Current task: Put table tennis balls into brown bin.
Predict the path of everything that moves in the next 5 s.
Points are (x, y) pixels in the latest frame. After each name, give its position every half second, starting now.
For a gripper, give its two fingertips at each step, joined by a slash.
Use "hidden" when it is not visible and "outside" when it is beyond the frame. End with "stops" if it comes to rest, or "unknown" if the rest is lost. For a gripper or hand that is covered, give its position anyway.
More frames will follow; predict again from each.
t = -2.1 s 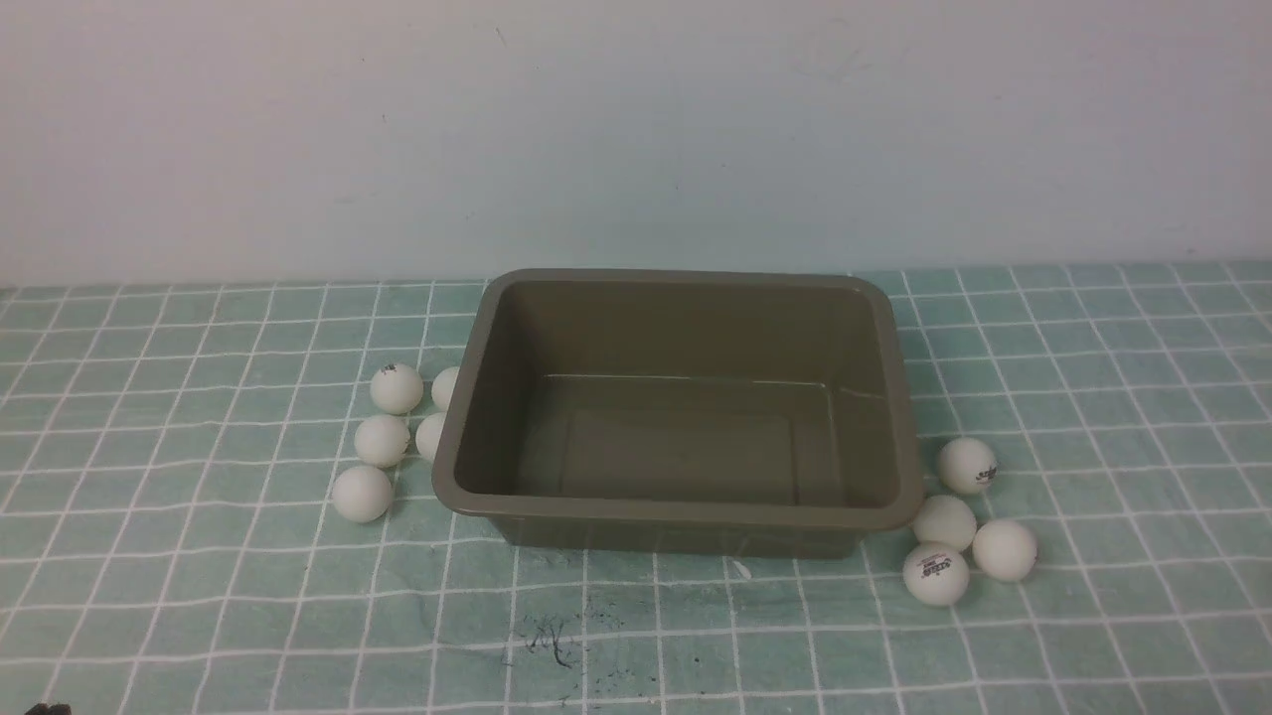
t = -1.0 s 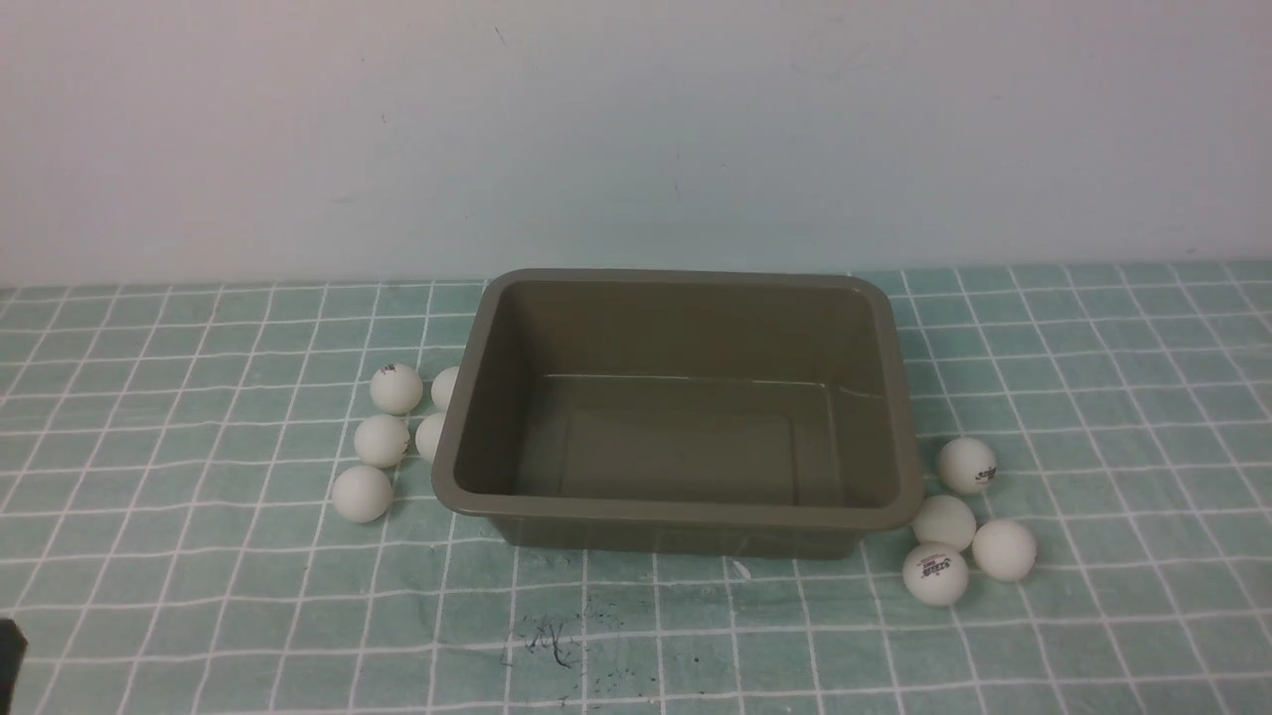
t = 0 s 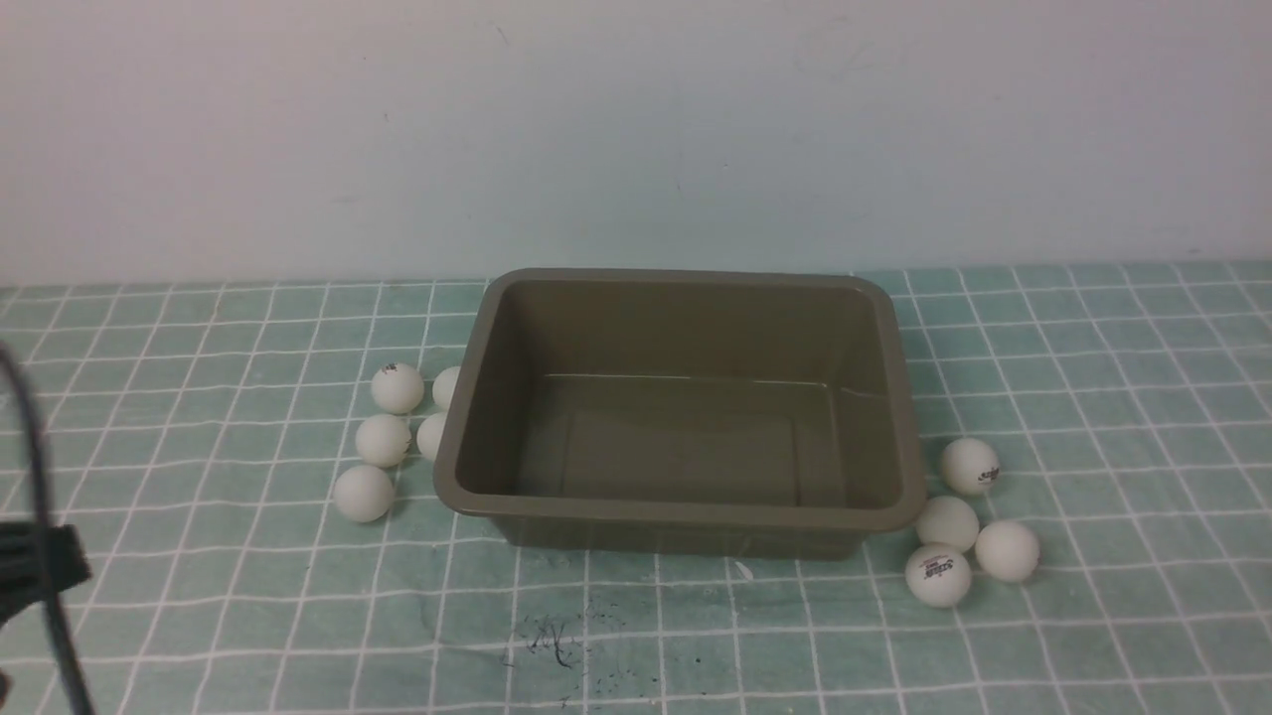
white table tennis ball: (362, 493) hidden hidden hidden (533, 447) (559, 502) (562, 508) (562, 508) (562, 508) (565, 508) (584, 504)
white table tennis ball: (382, 441) (382, 441) (382, 441) (382, 441) (382, 441) (382, 441) (382, 441) (371, 434) (371, 402) (554, 395) (605, 429)
white table tennis ball: (1004, 548) (1004, 548) (1004, 548) (1004, 548) (1004, 548) (1013, 549) (1016, 518) (842, 389) (694, 416) (612, 389) (608, 375)
robot's left gripper: (21, 548)/(21, 548) (287, 516)/(287, 516) (333, 462)/(385, 465) (340, 487)/(383, 493) (487, 388)/(532, 406) (389, 339)/(443, 349) (254, 392)/(255, 392) (351, 425)/(415, 437) (327, 354)/(374, 363) (532, 380)/(594, 398) (329, 288)/(333, 288)
robot's right gripper: outside outside outside outside (1095, 514)/(1151, 516) (989, 542)/(1068, 542) (1020, 537)/(1074, 536) (845, 357)/(917, 343) (1076, 356)/(1115, 353) (963, 440)/(1029, 444) (971, 405)/(1019, 411)

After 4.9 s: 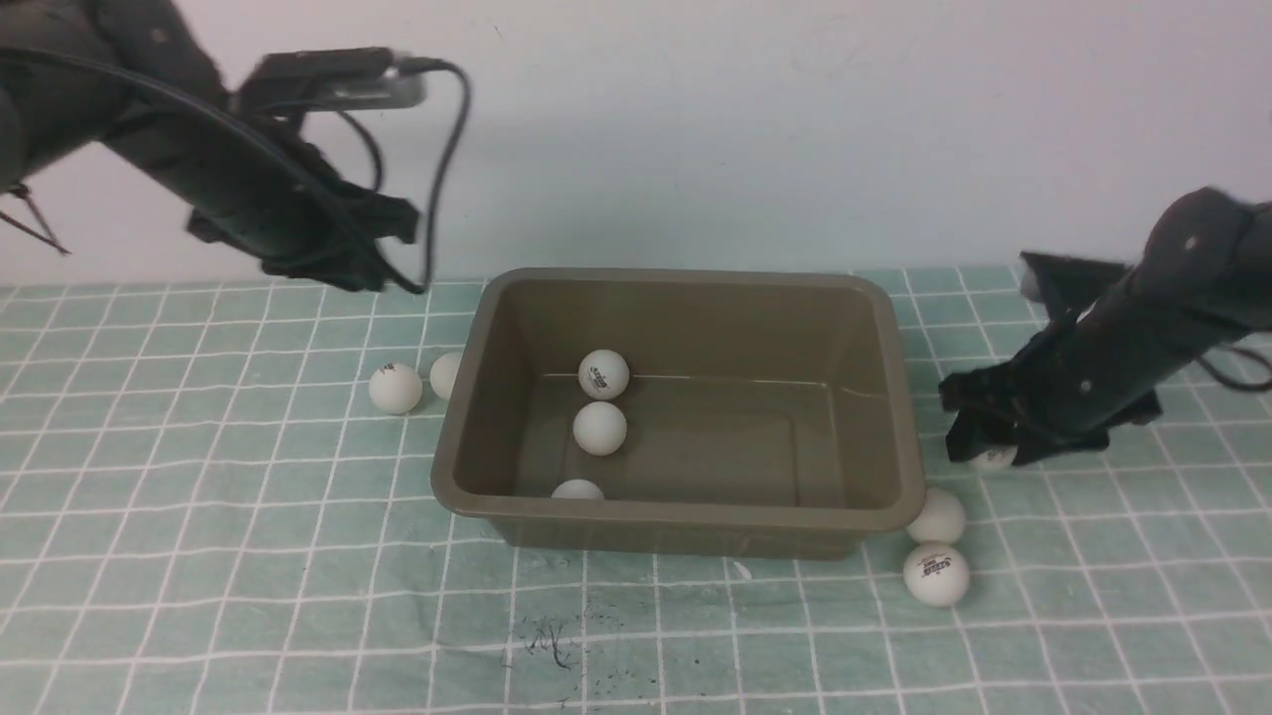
white table tennis ball: (576, 505) (613, 503) (627, 505) (624, 498) (613, 493) (603, 494) (604, 491) (623, 493) stops
white table tennis ball: (598, 427) (631, 439) (635, 454) (623, 452) (615, 447) (629, 454) (706, 486) (775, 502) (771, 510) (729, 508) (684, 496)
white table tennis ball: (395, 387) (395, 387) (394, 387) hidden hidden hidden (543, 424) (583, 434) (615, 445) (636, 437) (660, 437)
white table tennis ball: (453, 377) (453, 377) (453, 377) hidden hidden (443, 375) (443, 375) hidden (442, 375) (433, 373) (413, 367)
white table tennis ball: (602, 373) (632, 382) (651, 386) (651, 383) (634, 379) (618, 379) (622, 379) (640, 379) stops
white table tennis ball: (990, 445) (822, 443) (735, 449) (697, 443) (686, 431) (684, 420) (694, 406) (690, 394) (694, 404) stops
white table tennis ball: (936, 574) (936, 574) (936, 574) (942, 573) (915, 472) (845, 361) (732, 442) (711, 434) (716, 443) stops
white table tennis ball: (938, 518) (938, 518) (933, 518) hidden hidden (938, 518) (938, 518) (938, 519) (950, 512) (959, 453) (938, 338)
robot's left gripper: (367, 278)/(381, 279) (330, 357)/(381, 368) (345, 378)/(410, 392) (374, 396)/(419, 406) (339, 329)/(382, 338) (533, 359)/(581, 376) (347, 340)/(351, 340) (458, 394)/(458, 394) (377, 328)/(400, 332) (402, 365)/(463, 371) (410, 366)/(450, 371)
robot's right gripper: (957, 450)/(1005, 454) (817, 343)/(869, 341) (962, 422)/(1047, 410) (906, 569)/(981, 565) (932, 540)/(985, 536) (809, 355)/(875, 359) (1054, 391)/(1088, 389) (976, 477)/(1006, 476) (906, 518)/(980, 519) (956, 402)/(1007, 404) (907, 333)/(956, 334)

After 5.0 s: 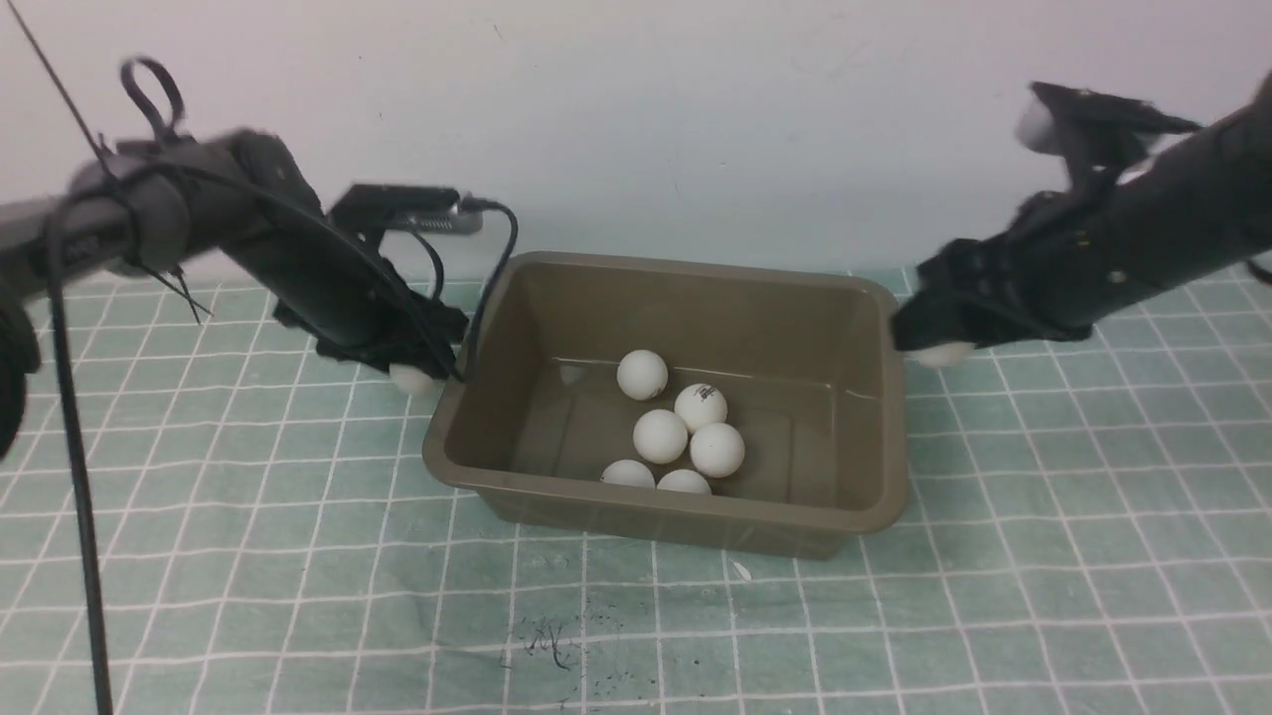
brown plastic bin: (670, 403) (670, 403) (670, 403) (695, 405) (711, 406) (723, 407) stops
white table tennis ball: (628, 487) (600, 485) (592, 485) (620, 488) (638, 491) (650, 493) (654, 496) (662, 493) (648, 493) stops
white table tennis ball: (684, 496) (680, 495) (702, 496) (730, 498) (747, 499) (759, 500) stops
white table tennis ball: (660, 437) (664, 443) (664, 443) (670, 450) (682, 454) stops
white table tennis ball: (413, 367) (556, 363) (574, 443) (606, 443) (624, 446) (636, 449) stops
white table tennis ball: hidden hidden hidden (463, 433) hidden hidden (624, 392) (624, 365) (640, 365) stops
white table tennis ball: (642, 373) (642, 373) (644, 373) (657, 377) (672, 379) (683, 381) (678, 379) (678, 379) (688, 381) stops
white table tennis ball: (718, 449) (718, 449) (719, 447) (726, 447) (737, 449) stops
white table tennis ball: (938, 338) (769, 429) (745, 399) (744, 398) (753, 404) (763, 411) stops
robot's left gripper: (410, 366)/(450, 371) (538, 325)/(588, 338) (388, 342)/(391, 342) (418, 365)/(419, 365) (428, 432)/(485, 443) (436, 281)/(478, 287) (589, 373)/(646, 390) (478, 147)/(478, 147) (278, 423)/(278, 423) (190, 546)/(190, 546) (87, 584)/(87, 584)
robot's right gripper: (907, 333)/(956, 334) (790, 341)/(864, 324) (1165, 221)/(1167, 220) (1143, 277)/(1143, 277) (1139, 274)/(1139, 274) (1210, 285)/(1210, 285) outside outside outside stops

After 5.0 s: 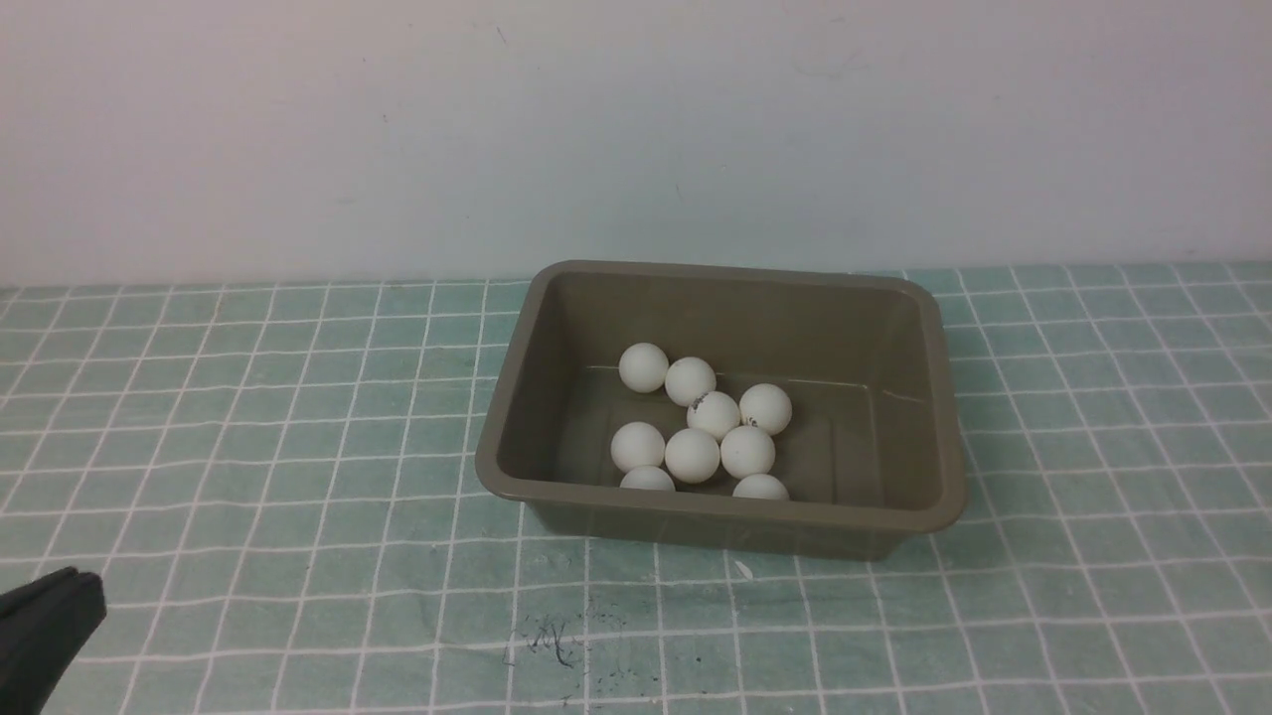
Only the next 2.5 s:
robot's left gripper: (87, 584)/(87, 584) outside stops

